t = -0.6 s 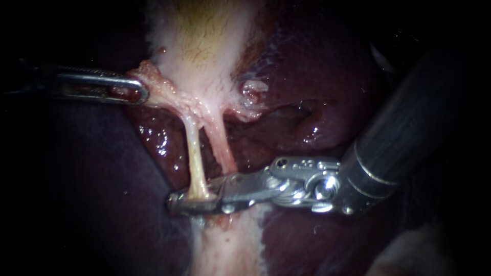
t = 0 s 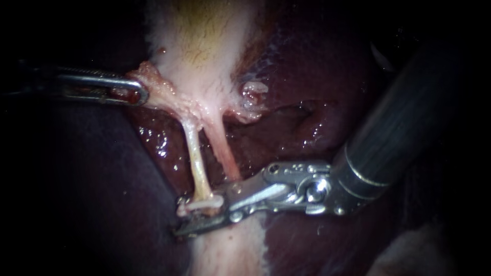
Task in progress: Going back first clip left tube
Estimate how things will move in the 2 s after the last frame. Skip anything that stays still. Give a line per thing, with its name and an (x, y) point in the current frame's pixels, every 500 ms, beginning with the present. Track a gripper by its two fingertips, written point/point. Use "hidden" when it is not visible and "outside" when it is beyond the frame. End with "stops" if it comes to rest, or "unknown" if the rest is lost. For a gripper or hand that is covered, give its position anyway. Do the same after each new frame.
white surgical clip: (199, 205) (209, 178) stops
yellowish tissue tube: (196, 163) (203, 150) stops
right gripper: (179, 203)/(173, 232) (198, 166)/(185, 207) (212, 162)/(205, 205) (248, 150)/(245, 196) (290, 135)/(289, 185)

